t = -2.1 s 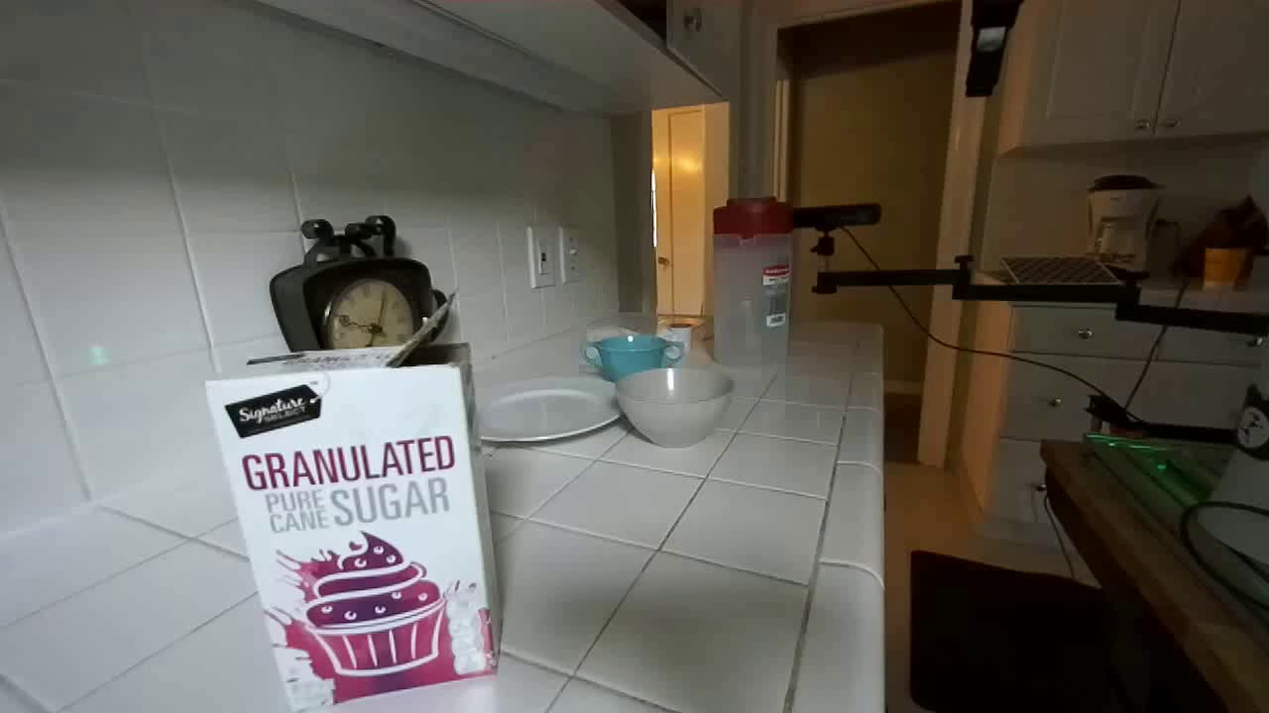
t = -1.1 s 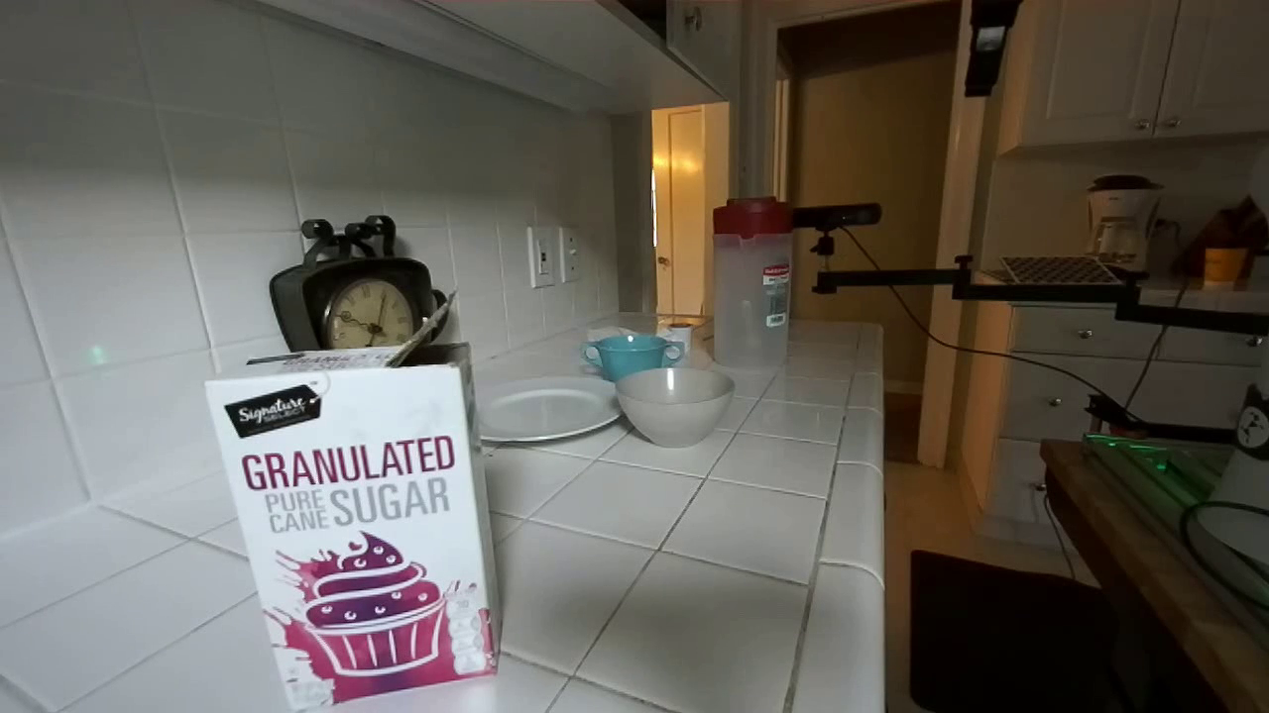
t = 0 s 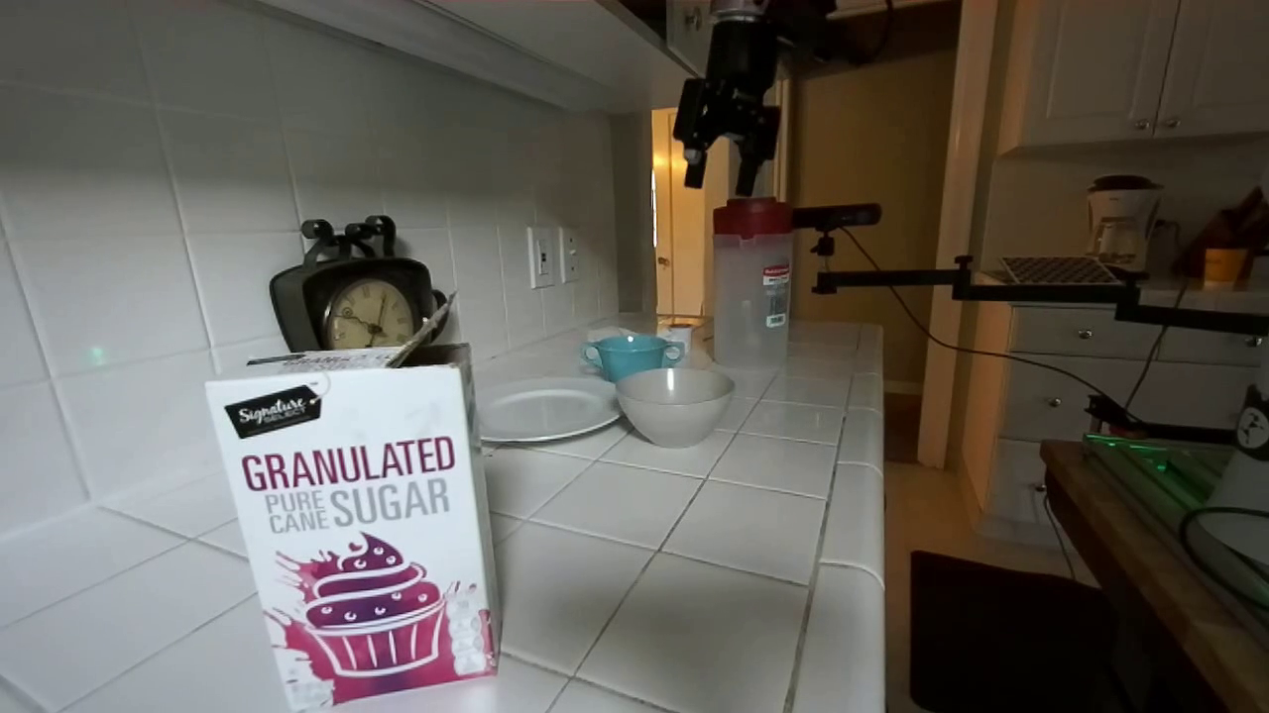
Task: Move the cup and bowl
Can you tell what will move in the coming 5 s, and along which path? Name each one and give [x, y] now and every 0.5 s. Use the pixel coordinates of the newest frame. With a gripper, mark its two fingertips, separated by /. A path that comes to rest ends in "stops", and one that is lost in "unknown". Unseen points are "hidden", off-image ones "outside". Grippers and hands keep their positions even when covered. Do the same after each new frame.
turquoise two-handled cup: [632, 358] [632, 358] [632, 358] [632, 358] [632, 358] [632, 358] [632, 358] [628, 358] [620, 358] [620, 355] [618, 335]
gripper: [741, 194]/[695, 187] [720, 200]/[671, 193] [699, 250]/[671, 255] [680, 302]/[665, 317] [681, 300]/[666, 316] [689, 315]/[679, 333] [686, 335]/[681, 356] [669, 341]/[665, 362] [659, 359]/[657, 367] [661, 358]/[660, 360] [669, 318]/[668, 321]

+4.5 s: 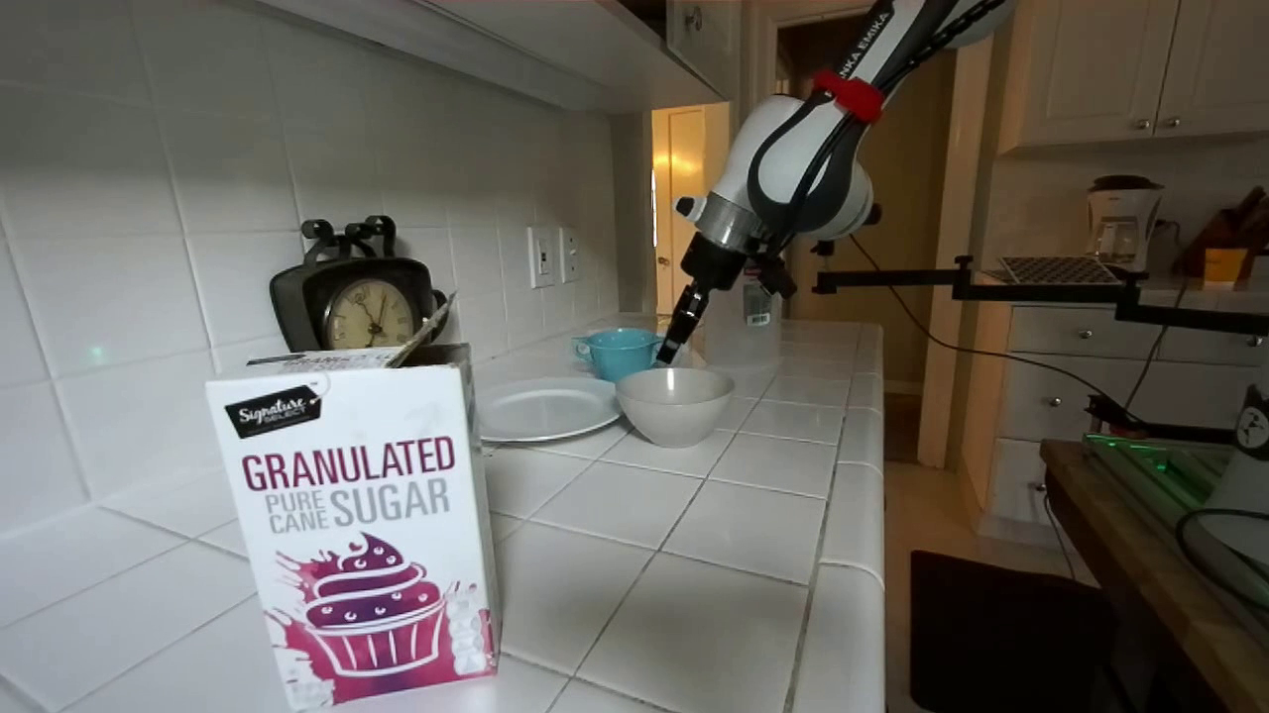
turquoise two-handled cup: [621, 355] [617, 334] [614, 313] [615, 298] [677, 366] [718, 426] [719, 454] stops
gripper: [662, 356]/[661, 359] [669, 317]/[669, 320] [662, 294]/[663, 296] [677, 295]/[681, 298] [738, 356]/[746, 360] [779, 413]/[788, 416] [773, 432]/[782, 436] [761, 431]/[775, 439] [749, 407]/[790, 432] [753, 330]/[774, 337] [746, 333]/[736, 331]

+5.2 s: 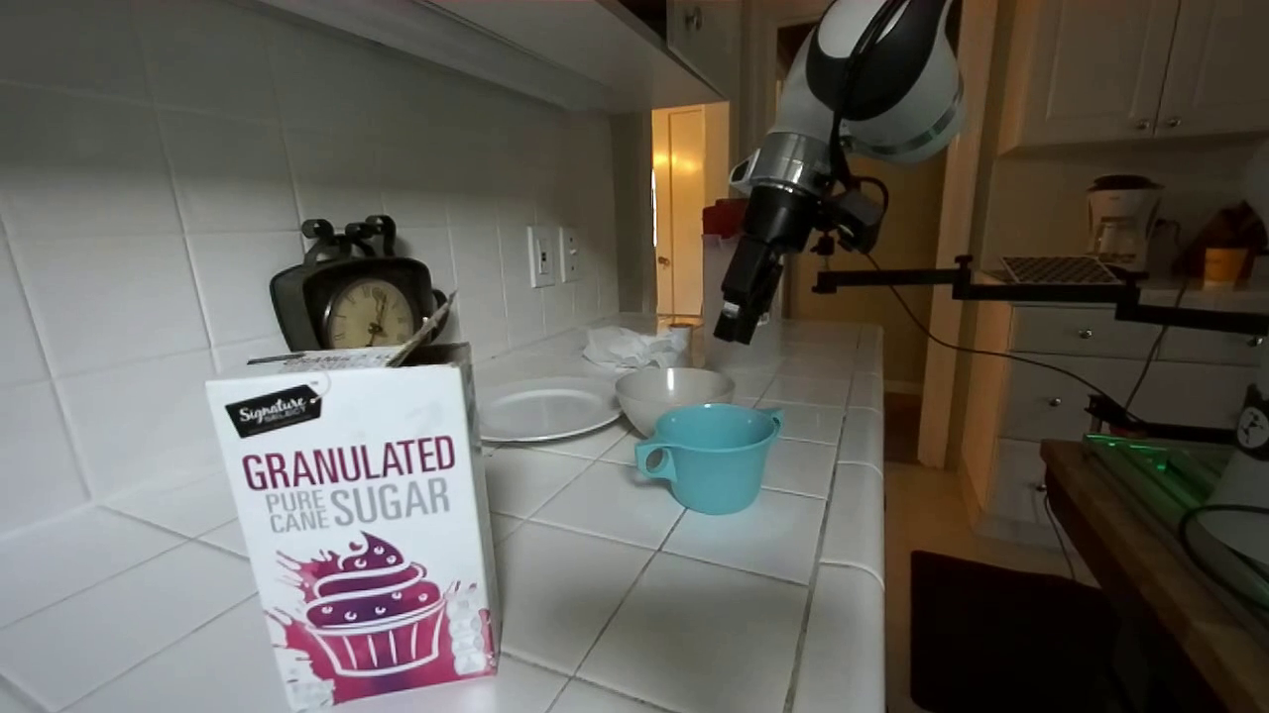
light grey bowl: [674, 404] [674, 404] [674, 404] [674, 404] [671, 403] [669, 399] [677, 388] [684, 378] stops
gripper: [738, 341]/[723, 340] [742, 355]/[727, 356] [726, 362]/[708, 363] [701, 376]/[687, 377] [688, 386]/[685, 386] [684, 381]/[682, 382] [697, 370]/[695, 370] [704, 362]/[702, 361] [705, 365]/[702, 364] [709, 359]/[689, 356] [712, 312]/[688, 302]

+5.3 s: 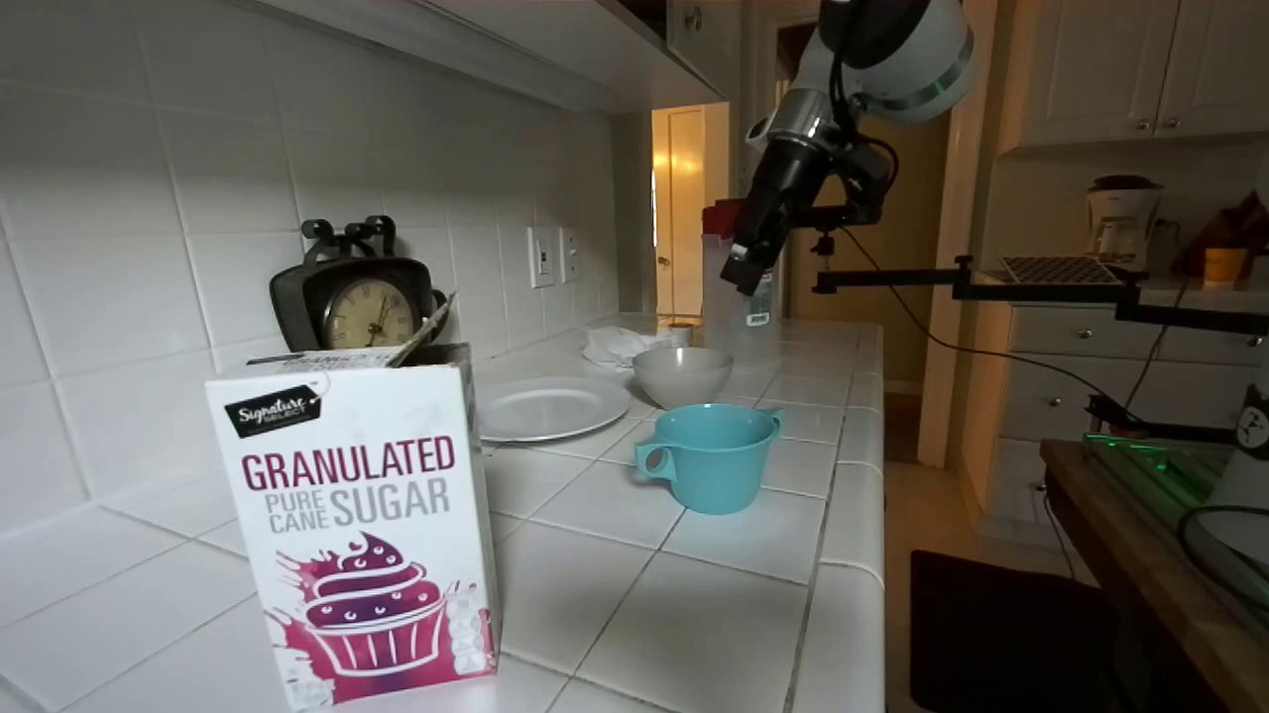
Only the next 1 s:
gripper: [743, 293]/[730, 282] [811, 265]/[815, 255] [819, 263]/[824, 253]

